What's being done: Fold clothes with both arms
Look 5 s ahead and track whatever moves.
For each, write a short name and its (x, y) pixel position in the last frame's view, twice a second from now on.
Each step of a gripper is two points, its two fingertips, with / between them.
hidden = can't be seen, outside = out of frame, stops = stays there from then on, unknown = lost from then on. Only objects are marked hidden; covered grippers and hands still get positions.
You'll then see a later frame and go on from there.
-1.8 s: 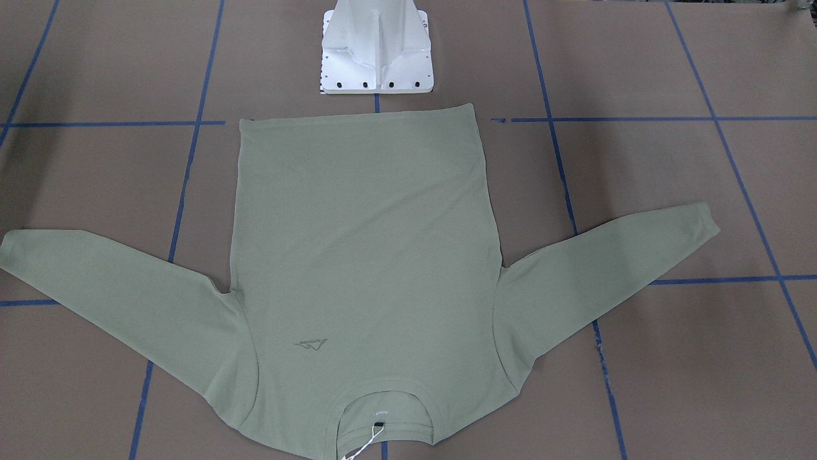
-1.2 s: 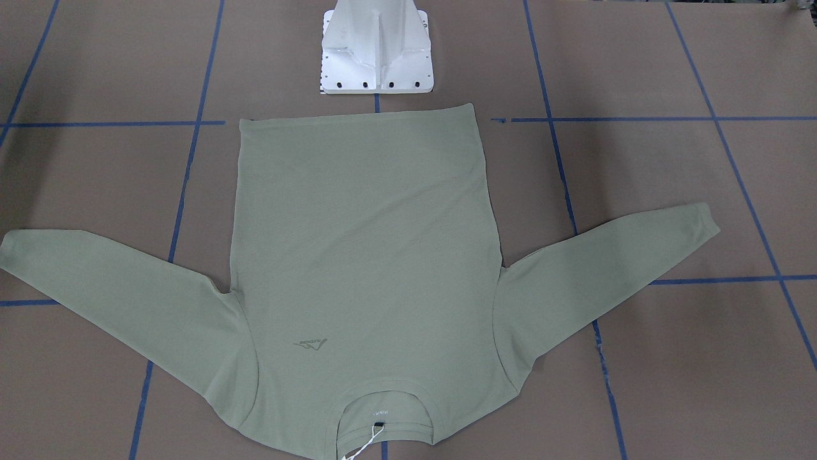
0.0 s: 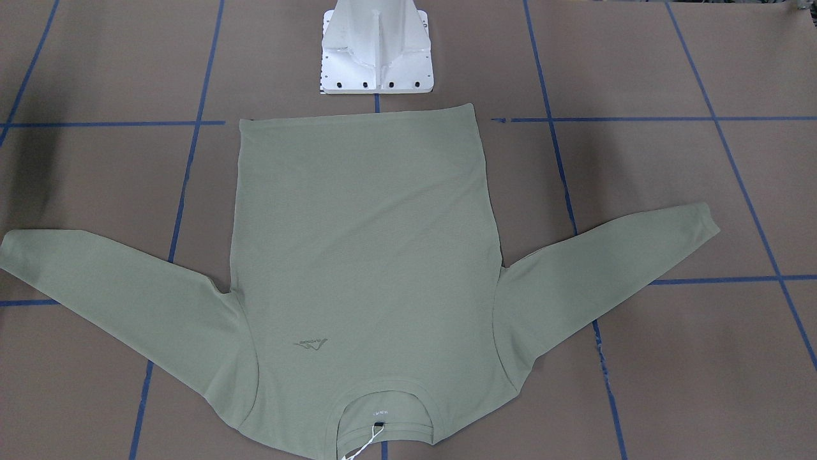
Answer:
green long-sleeved shirt: (363, 281) (363, 281) (363, 281) (363, 281) (363, 281) (363, 281) (363, 281) (365, 281) (373, 281) (382, 280) (391, 280)
robot's right gripper: outside (24, 229)/outside (34, 235)/outside (38, 235)/outside (36, 233)/outside (26, 237)/(11, 238) (31, 236)/(27, 237) (78, 251)/(75, 252) (196, 270)/(192, 271) (344, 258)/(340, 260) (422, 241)/(419, 242)

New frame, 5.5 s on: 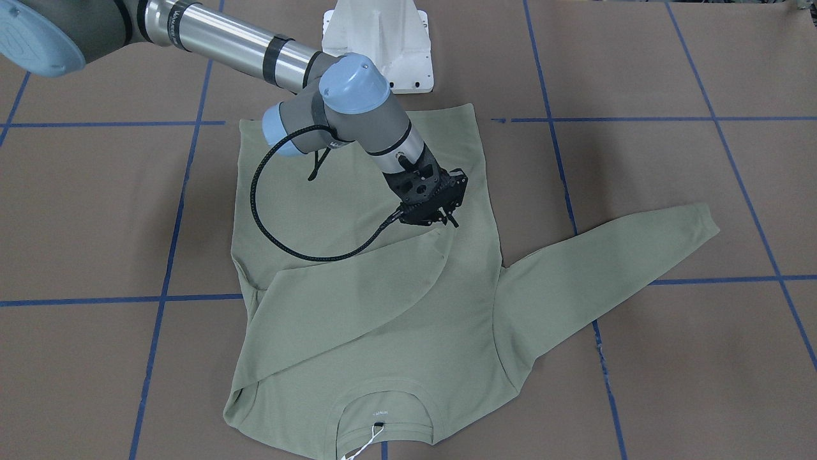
robot's left gripper: outside outside outside outside (795, 215)/(755, 217) (735, 214)/(705, 223) (717, 212)/(688, 222) (716, 211)/(687, 222) (712, 215)/(690, 223) (708, 217)/(691, 223) (705, 216)/(689, 221)
robot's right gripper: (456, 225)/(453, 227) (485, 218)/(481, 221) (519, 201)/(480, 224) (469, 217)/(422, 233) (347, 220)/(295, 230) (244, 223)/(188, 235) (189, 224)/(131, 237) (185, 222)/(127, 235) (184, 221)/(126, 234) stops

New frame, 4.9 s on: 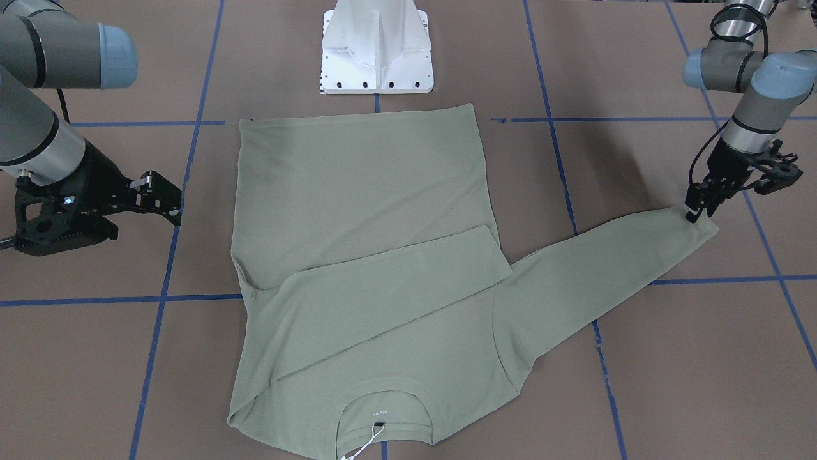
green long-sleeved shirt: (394, 279) (392, 279) (389, 279) (385, 280) (379, 281) (375, 281) stops
robot's left gripper: (705, 216)/(689, 222) (698, 206)/(697, 206) (667, 207)/(666, 208) (602, 243)/(601, 244) (503, 280)/(501, 281) (352, 251)/(351, 251) (304, 255)/(303, 255) (267, 231)/(257, 235) (311, 230)/(270, 240) (389, 199)/(343, 205) (467, 170)/(422, 169)
robot's right gripper: (178, 221)/(120, 234) (176, 221)/(119, 234) (152, 206)/(95, 217) (103, 195)/(45, 205) (71, 193)/(14, 202) (52, 191)/outside (50, 192)/outside (51, 192)/outside (58, 189)/(1, 198) (106, 192)/(54, 198) (173, 168)/(128, 174)

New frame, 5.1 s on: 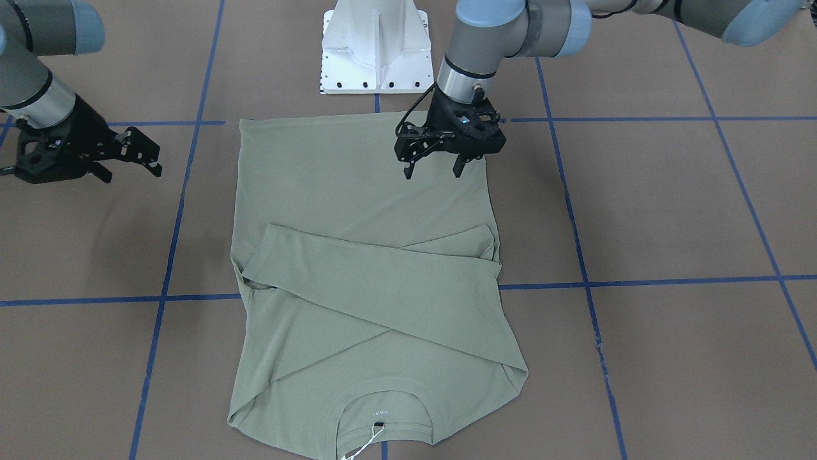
robot's left gripper: (476, 165)/(432, 163) (514, 141)/(469, 137) (515, 136)/(471, 132) (516, 134)/(472, 130) (520, 134)/(476, 130) (521, 134)/(477, 130) (521, 131)/(477, 128) (525, 133)/(481, 130) (494, 110)/(455, 112) (483, 106)/(447, 111) (483, 110)/(451, 116)
robot's right gripper: (183, 164)/(139, 170) (237, 143)/(196, 148) (257, 128)/(218, 134) (261, 127)/(226, 133) (260, 128)/(234, 132) (258, 129)/(238, 132) (251, 130)/(245, 131) (253, 126)/(252, 126) (257, 117)/(255, 117) stops

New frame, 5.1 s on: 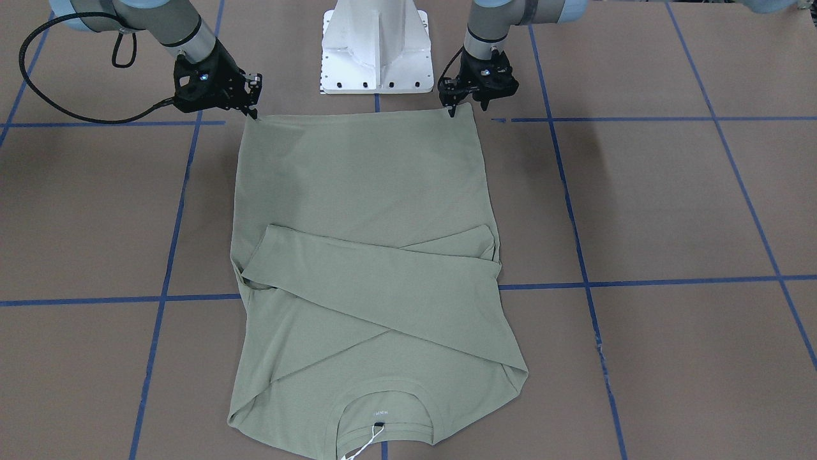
green long-sleeved shirt: (369, 281) (369, 281) (369, 281) (369, 281) (366, 257) (362, 222) (360, 212) (359, 209) (360, 237) (362, 256) (364, 262)
robot's left gripper: (482, 110)/(451, 115) (480, 112)/(454, 117) (473, 113)/(458, 116) (465, 112)/(464, 113) (467, 86)/(466, 86) (465, 57)/(464, 57) (463, 34)/(461, 34) (459, 52)/(458, 52) (483, 114)/(481, 114) (506, 195)/(504, 195) (521, 251)/(519, 252)
robot's right gripper: (255, 117)/(254, 117) (254, 117)/(253, 118) (253, 118)/(252, 118) (252, 116)/(251, 116) (243, 102)/(242, 102) (237, 57)/(236, 58) (236, 36)/(234, 36) (233, 67)/(232, 67) (237, 137)/(236, 138) (237, 229)/(236, 229) (226, 303)/(225, 302)

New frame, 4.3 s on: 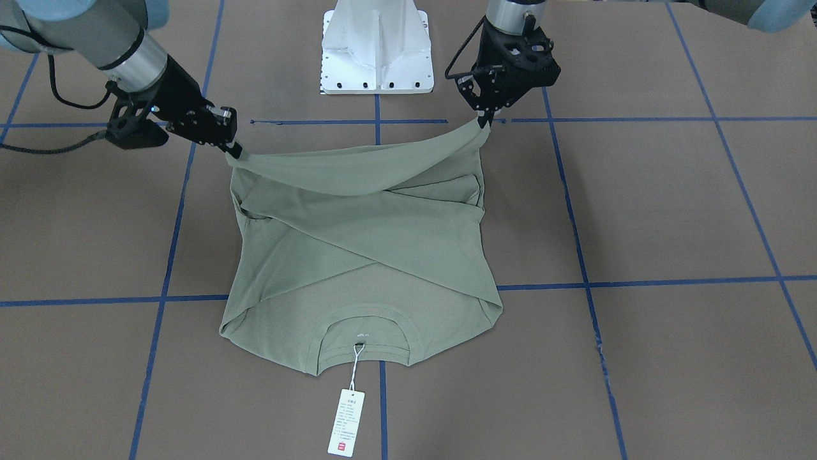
green long-sleeved shirt: (361, 253) (363, 259) (365, 265) (366, 271) stops
robot's left gripper: (490, 153)/(488, 153) (516, 231)/(514, 231) (521, 263)/(520, 264) (526, 284)/(525, 284) (528, 293)/(527, 293) (522, 295)/(521, 295) (515, 300)/(513, 301) (530, 304)/(505, 310) (540, 294)/(493, 304) (536, 278)/(487, 288) (537, 275)/(487, 286)
robot's right gripper: (241, 188)/(240, 188) (233, 270)/(231, 270) (225, 317)/(224, 317) (225, 326)/(224, 325) (220, 330)/(219, 330) (216, 334)/(214, 334) (222, 335)/(220, 334) (232, 335)/(209, 329) (253, 292)/(210, 288) (242, 226)/(202, 226) (254, 213)/(215, 214)

